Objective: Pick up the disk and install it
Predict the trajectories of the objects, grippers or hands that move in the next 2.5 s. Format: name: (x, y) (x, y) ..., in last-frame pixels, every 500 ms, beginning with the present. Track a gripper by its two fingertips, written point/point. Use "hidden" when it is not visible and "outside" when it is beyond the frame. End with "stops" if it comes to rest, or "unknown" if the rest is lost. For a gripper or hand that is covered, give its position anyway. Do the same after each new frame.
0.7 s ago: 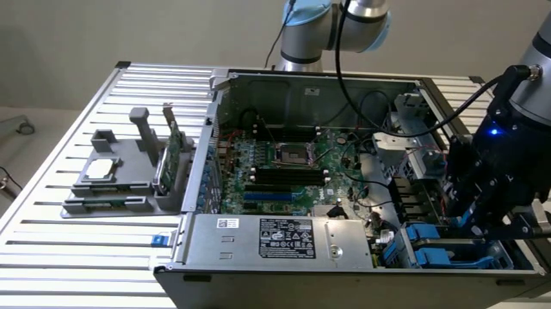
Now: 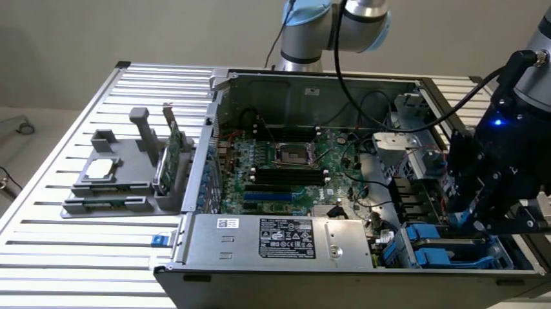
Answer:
gripper: (468, 231)/(456, 212) (456, 231)/(444, 211) (442, 230)/(431, 211) (434, 230)/(424, 210) (431, 225)/(426, 216) (429, 220)/(429, 220)

